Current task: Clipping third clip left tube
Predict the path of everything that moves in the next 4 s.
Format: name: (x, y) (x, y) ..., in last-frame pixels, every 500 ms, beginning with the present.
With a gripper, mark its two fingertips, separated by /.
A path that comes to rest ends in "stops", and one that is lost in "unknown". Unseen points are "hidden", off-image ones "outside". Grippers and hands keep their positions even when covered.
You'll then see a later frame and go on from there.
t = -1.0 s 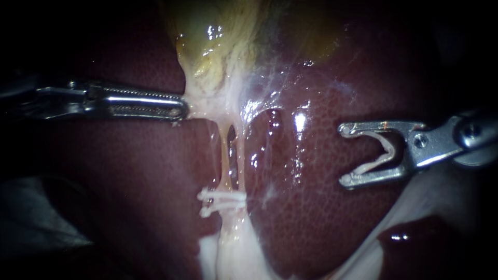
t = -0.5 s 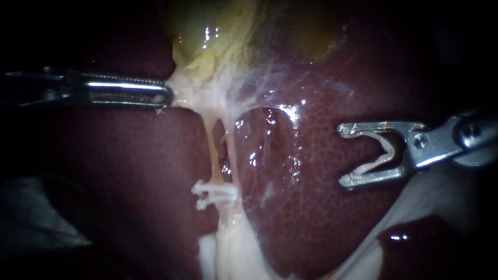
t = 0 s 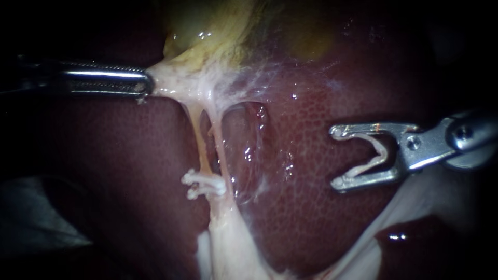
white surgical clip: (362, 156) (301, 168) (249, 166) (224, 163) (219, 156) (213, 150) (200, 153) (198, 153) (195, 150)
right gripper: (331, 131)/(333, 184) (272, 145)/(272, 196) (223, 145)/(220, 194) (200, 143)/(196, 188) (195, 137)/(193, 177) (188, 132)/(186, 169) (173, 135)/(172, 172) (169, 139)/(169, 171) (166, 147)/(166, 161)

